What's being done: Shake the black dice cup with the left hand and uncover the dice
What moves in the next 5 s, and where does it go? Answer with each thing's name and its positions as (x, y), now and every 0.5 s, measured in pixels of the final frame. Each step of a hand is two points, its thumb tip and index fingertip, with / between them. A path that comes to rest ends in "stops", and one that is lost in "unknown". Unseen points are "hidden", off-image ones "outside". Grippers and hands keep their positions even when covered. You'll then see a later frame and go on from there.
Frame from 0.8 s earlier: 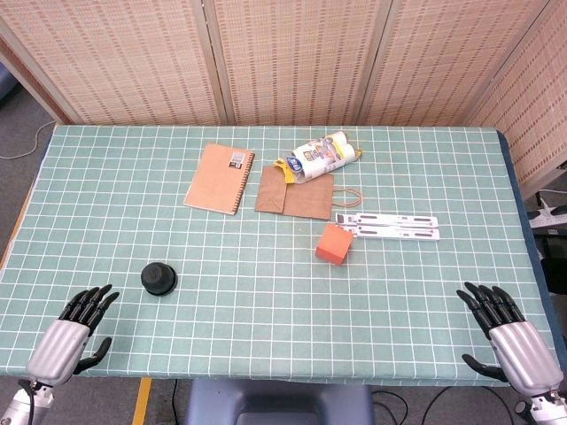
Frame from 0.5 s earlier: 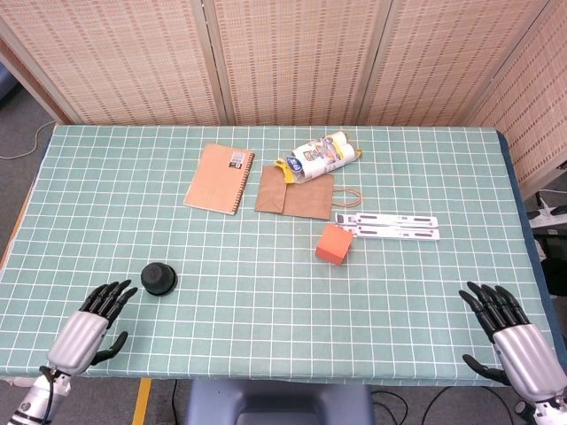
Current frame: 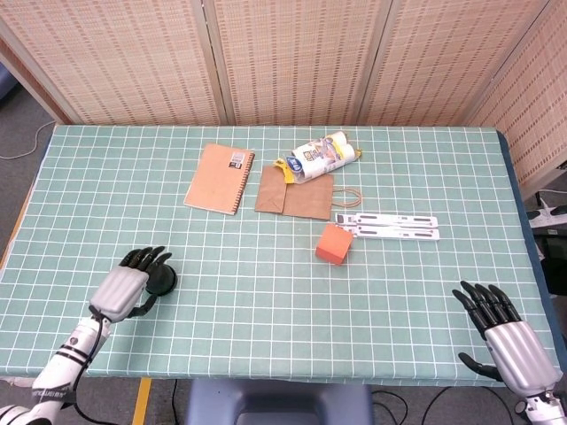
black dice cup cover: (158, 278) (158, 278) (158, 278) (158, 278) (156, 278) (155, 277) (158, 276) (186, 272) (183, 265) (155, 256) (153, 252)
black dice cup base: (161, 281) (161, 281) (161, 281) (161, 281) (160, 280) (159, 280) (161, 278) (192, 276) (190, 268) (159, 259) (158, 255)
left hand: (155, 296)/(171, 253) (161, 297)/(184, 252) (154, 302)/(176, 256) (154, 302)/(176, 259) (152, 300)/(173, 260) (151, 298)/(169, 260) (152, 297)/(171, 258) (181, 293)/(199, 256) (179, 283)/(196, 248) (152, 277)/(167, 239) (150, 274)/(164, 235)

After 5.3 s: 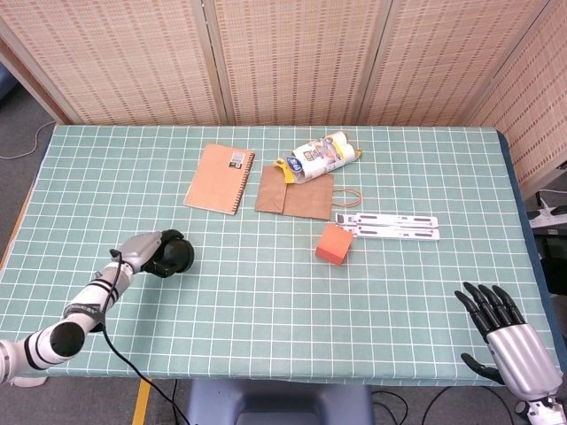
black dice cup cover: (175, 253) (147, 254) (149, 258) (152, 259) (152, 259) (152, 259) (153, 258) (156, 255) (146, 248) (125, 246) (118, 252)
black dice cup base: (180, 256) (152, 257) (152, 260) (154, 260) (154, 260) (154, 260) (155, 259) (159, 257) stops
left hand: (171, 272)/(183, 236) (142, 275)/(159, 237) (140, 280)/(157, 236) (141, 281)/(161, 233) (139, 281)/(159, 233) (134, 281)/(153, 234) (136, 280)/(156, 236) (139, 277)/(157, 236) (129, 271)/(144, 229) (109, 268)/(120, 227) (107, 275)/(118, 233)

